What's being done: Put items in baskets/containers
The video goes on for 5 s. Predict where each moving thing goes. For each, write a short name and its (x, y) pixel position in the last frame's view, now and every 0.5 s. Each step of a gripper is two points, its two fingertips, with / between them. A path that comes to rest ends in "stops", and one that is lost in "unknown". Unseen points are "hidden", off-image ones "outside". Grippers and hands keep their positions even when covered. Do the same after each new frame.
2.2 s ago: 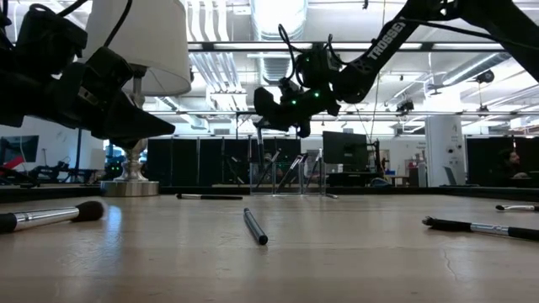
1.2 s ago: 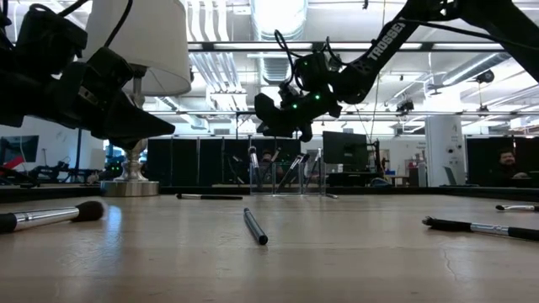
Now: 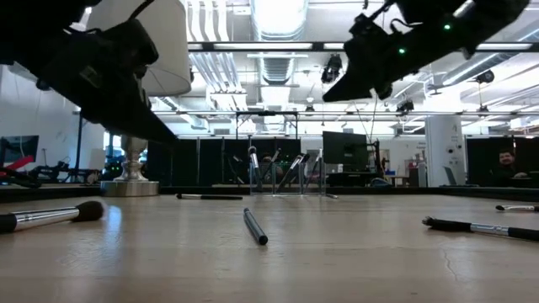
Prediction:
long black-handled makeup brush: (254, 226) (254, 226) (254, 226) (254, 226) (254, 226) (254, 226) (322, 217) (315, 216) (298, 211) (296, 206) (303, 193)
robot's left gripper: (172, 141)/(172, 141) (182, 181)/(182, 181) (192, 177)/(192, 177) (201, 165)/(200, 164) (236, 200)/(230, 202) (243, 199)/(235, 201) (244, 217)/(235, 221) (216, 232)/(215, 232) (213, 210)/(213, 210) (220, 204)/(220, 204) (226, 191)/(226, 191)
robot's right gripper: (323, 101)/(323, 101) (329, 120)/(329, 120) (321, 137)/(321, 137) (306, 134)/(306, 134) (312, 142)/(312, 142) (313, 142)/(313, 142) (313, 142)/(313, 142) (315, 138)/(315, 138) (340, 129)/(339, 134) (294, 166)/(296, 167) (260, 202)/(264, 200)

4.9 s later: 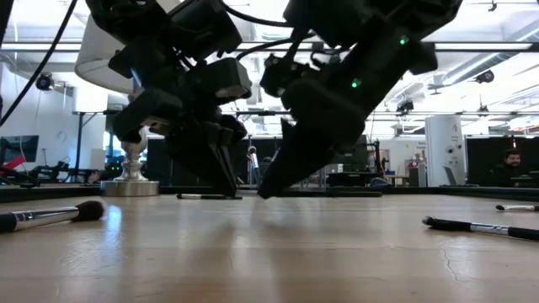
long black-handled makeup brush: (303, 194) (303, 189) (325, 166) (329, 117) (321, 131) (313, 144) (307, 155) (310, 157) (312, 158) (315, 159) (321, 159)
robot's left gripper: (226, 193)/(226, 193) (223, 191)/(223, 191) (217, 136)/(217, 136) (177, 62)/(177, 62) (175, 70)/(175, 70) stops
robot's right gripper: (262, 195)/(267, 194) (264, 205)/(265, 205) (284, 181)/(284, 181) (295, 77)/(295, 77) (298, 84)/(298, 84) (288, 118)/(289, 118) (282, 135)/(282, 135) (284, 141)/(284, 141) (287, 144)/(288, 145) (295, 147)/(295, 147) (315, 130)/(315, 130)

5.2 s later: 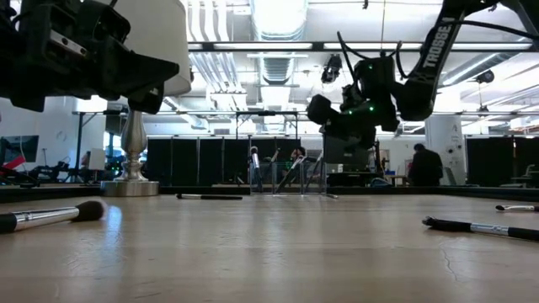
long black-handled makeup brush: (323, 159) (319, 159) (317, 160) (315, 160) (312, 160) (315, 166) stops
small eyeshadow brush: (529, 208) (529, 208) (529, 208) (529, 208) (529, 208) (529, 208) (529, 208) (529, 208) (529, 208) (529, 207) (518, 198)
robot's left gripper: (175, 69)/(175, 69) (175, 69)/(175, 69) (175, 69)/(175, 69) (175, 69)/(175, 69) (175, 75)/(175, 75) (174, 84)/(174, 83) stops
robot's right gripper: (319, 132)/(320, 133) (316, 133)/(317, 133) (313, 144)/(316, 146) (313, 142)/(319, 144) (318, 113)/(318, 113) (400, 107)/(400, 107) (501, 169)/(498, 169) (508, 190)/(497, 189) (528, 216)/(516, 213) (524, 215)/(521, 215) (508, 201)/(507, 201)

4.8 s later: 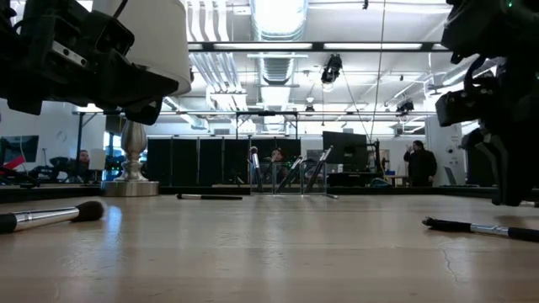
small eyeshadow brush: (527, 204) (503, 190) (453, 172) (375, 135) (303, 101) (286, 124) (285, 143) (282, 159) (279, 171) stops
robot's right gripper: (515, 206)/(514, 206) (485, 184)/(485, 184) (412, 156)/(412, 156) (342, 91)/(342, 91) (297, 70)/(297, 70) (283, 105)/(283, 105) (284, 122)/(284, 122) (282, 131)/(283, 132) (283, 134)/(287, 135) (316, 147)/(316, 148) (329, 183)/(338, 185)

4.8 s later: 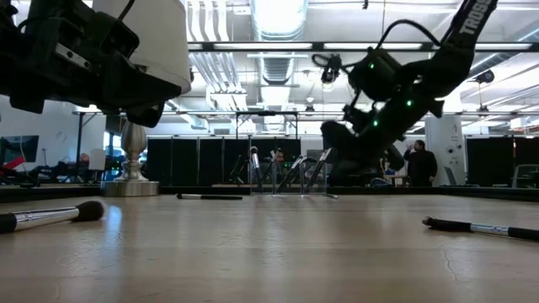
clear acrylic brush holder: (289, 178) (289, 178) (273, 178) (248, 178) (248, 178) (248, 178) (248, 178) (251, 178) (264, 178) (274, 178) (276, 178)
round-tipped makeup brush: (258, 170) (258, 170) (243, 170) (221, 170) (221, 170) (221, 170) (221, 170) (224, 170) (235, 170) (244, 170) (246, 170)
long black-handled makeup brush: (317, 168) (317, 168) (302, 168) (279, 168) (279, 168) (279, 168) (279, 168) (279, 169) (291, 170) (302, 171) (304, 171)
small eyeshadow brush: (279, 171) (279, 171) (264, 171) (241, 171) (241, 171) (241, 171) (241, 171) (244, 171) (257, 171) (266, 171) (267, 171)
thin angled makeup brush: (329, 195) (329, 195) (333, 196) (327, 198) (299, 200) (272, 202) (247, 204) (228, 204) (222, 205) stops
robot's left gripper: (176, 90)/(176, 90) (176, 93)/(176, 93) (181, 102)/(181, 102) (194, 116)/(194, 116) (194, 117)/(194, 117) (192, 123)/(192, 123) (192, 123)/(192, 123) (191, 124)/(191, 124) (191, 124)/(191, 124) (191, 126)/(191, 126) (186, 136)/(186, 136)
robot's right gripper: (330, 175)/(337, 177) (332, 198)/(340, 198) (342, 202)/(342, 202) (356, 189)/(356, 189) (297, 151)/(298, 151) (283, 148)/(286, 149) (278, 159)/(278, 159) (279, 165)/(279, 165) (291, 168)/(291, 168) (305, 167)/(305, 167) (309, 144)/(309, 144)

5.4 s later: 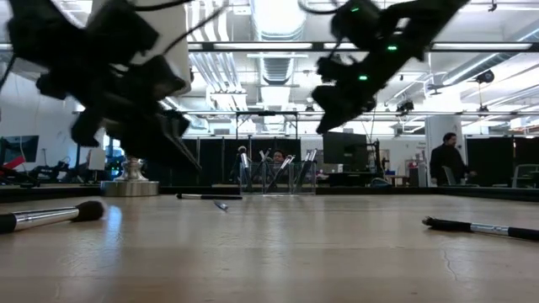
thin angled makeup brush: (221, 205) (225, 204) (232, 203) (236, 203) (238, 203) (238, 203) (237, 203) (239, 203) (225, 197) (221, 152) (216, 102)
robot's left gripper: (192, 170)/(192, 170) (225, 202)/(225, 202) (239, 184)/(239, 184) (250, 187)/(249, 188) (269, 184)/(269, 184) (265, 188)/(263, 190) (258, 198)/(254, 201) (259, 215)/(256, 217) (257, 202)/(257, 202) (273, 136)/(273, 136) (235, 59)/(235, 59)
robot's right gripper: (317, 133)/(317, 133) (341, 130)/(341, 130) (343, 128)/(343, 128) (342, 127)/(342, 127) (343, 127)/(343, 127) (343, 127)/(343, 127) (343, 127)/(343, 127) (344, 128)/(344, 128) (344, 128)/(344, 128) (348, 134)/(348, 134) (320, 93)/(320, 93)

